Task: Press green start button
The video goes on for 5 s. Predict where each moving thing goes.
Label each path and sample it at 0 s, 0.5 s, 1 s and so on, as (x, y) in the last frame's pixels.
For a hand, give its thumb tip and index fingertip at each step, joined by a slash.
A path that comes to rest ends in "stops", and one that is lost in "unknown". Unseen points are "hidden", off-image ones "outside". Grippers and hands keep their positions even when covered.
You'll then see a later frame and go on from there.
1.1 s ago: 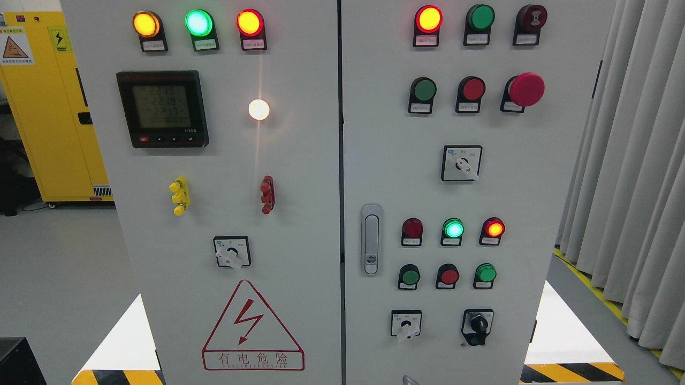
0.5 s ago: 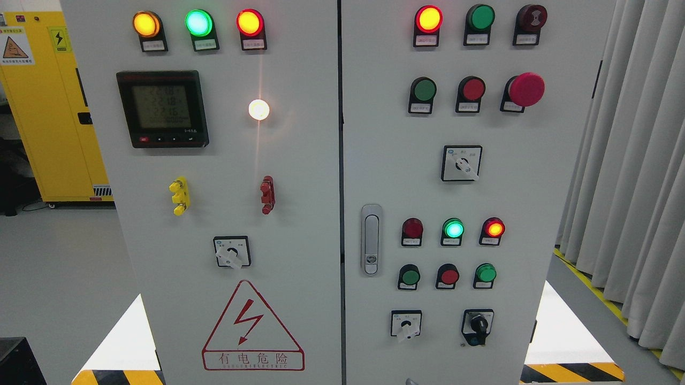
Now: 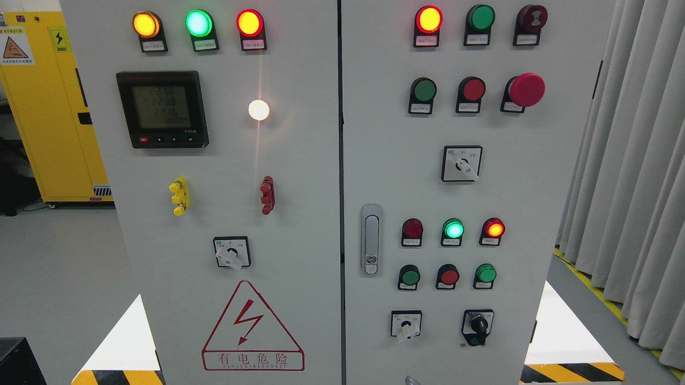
right robot hand: (402, 384)/(408, 379) (400, 384)/(400, 365) (410, 384)/(407, 350) (422, 377)/(422, 322) (425, 355)/(423, 300) (421, 336)/(414, 284) (415, 332)/(409, 281) (414, 331)/(408, 281) stops

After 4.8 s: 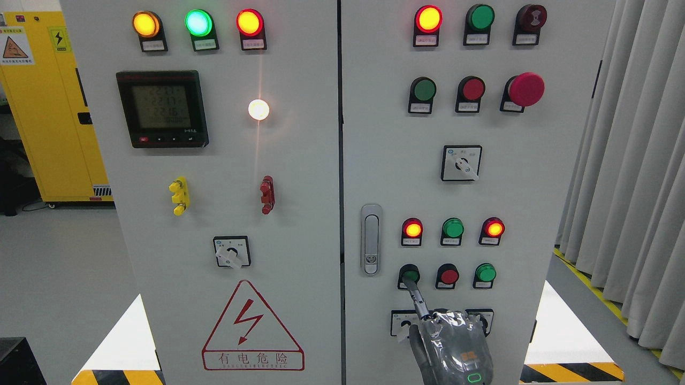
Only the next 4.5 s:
right robot hand: (413, 326)/(407, 280) (412, 327)/(407, 280) (412, 327)/(407, 280) (415, 327)/(409, 280) (422, 324)/(414, 278) (420, 323)/(414, 275) (412, 328)/(410, 277) (405, 345)/(413, 292) (409, 367)/(426, 311) (413, 375)/(440, 317)

